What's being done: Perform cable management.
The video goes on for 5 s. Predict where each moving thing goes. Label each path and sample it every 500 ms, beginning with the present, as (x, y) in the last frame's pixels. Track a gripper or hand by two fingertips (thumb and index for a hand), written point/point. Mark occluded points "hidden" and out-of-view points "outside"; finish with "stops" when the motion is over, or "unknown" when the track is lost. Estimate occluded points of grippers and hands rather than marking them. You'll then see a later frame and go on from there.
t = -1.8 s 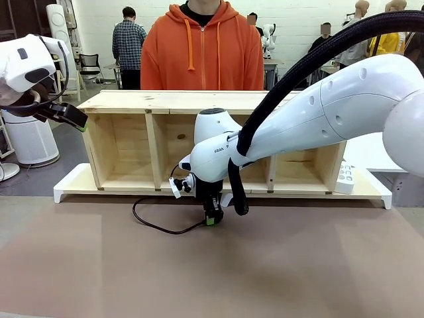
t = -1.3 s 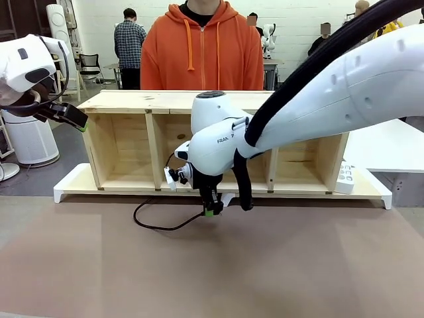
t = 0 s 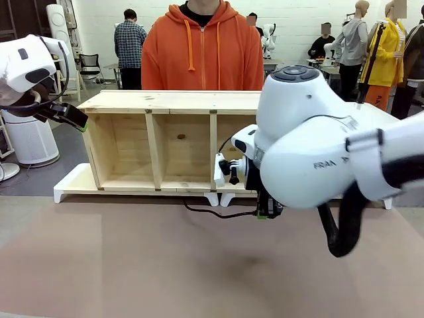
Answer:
black power cable with plug: (229, 216) (235, 216) (240, 216) (242, 219) (264, 203) (286, 180) (309, 175) (310, 169) (310, 167) stops
robot's right gripper: (261, 212)/(261, 217) (274, 216)/(274, 222) (275, 213)/(275, 219) (278, 215)/(278, 222) (299, 204)/(298, 210) (349, 176)/(346, 180) (392, 167)/(388, 171) (399, 156)/(394, 159) stops

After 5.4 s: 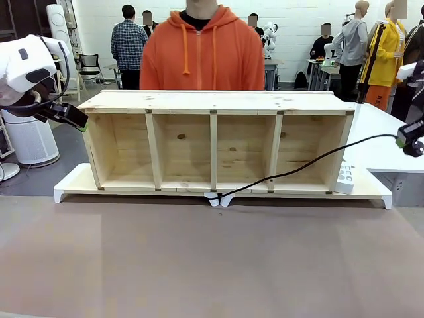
black power cable with plug: (314, 161) (308, 144) (307, 146) (305, 147) stops
human hand: outside outside outside outside outside outside outside (371, 109)/(369, 119) (369, 108)/(362, 114) (363, 108)/(362, 114) (358, 109)/(362, 113)
robot's right gripper: (408, 141)/(402, 143) (394, 114)/(388, 116) (387, 113)/(382, 115) (384, 118)/(379, 119) stops

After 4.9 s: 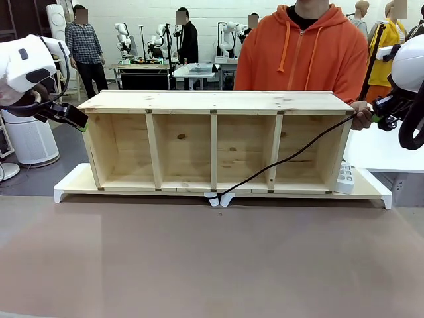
black power cable with plug: (304, 148) (304, 148) (307, 166) (310, 176) (307, 181) (311, 190) (318, 200) (318, 210) (321, 226) (338, 238) (354, 247)
human hand: (358, 109)/(362, 113) (357, 109)/(361, 113) (357, 121)/(355, 127) (370, 128)/(379, 134) (371, 127)/(381, 129) (384, 138)/(396, 138) (400, 152)/(415, 152) outside outside outside (346, 159)/(352, 163)
robot's right gripper: (383, 118)/(378, 119) (388, 117)/(374, 120) (396, 116)/(368, 123) stops

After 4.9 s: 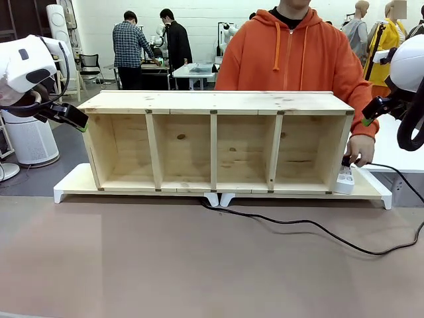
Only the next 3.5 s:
human hand: (346, 157)/(352, 162) (343, 168)/(350, 171) (343, 165)/(349, 172) (344, 164)/(348, 173) (343, 165)/(351, 169) (348, 162)/(357, 163) outside outside

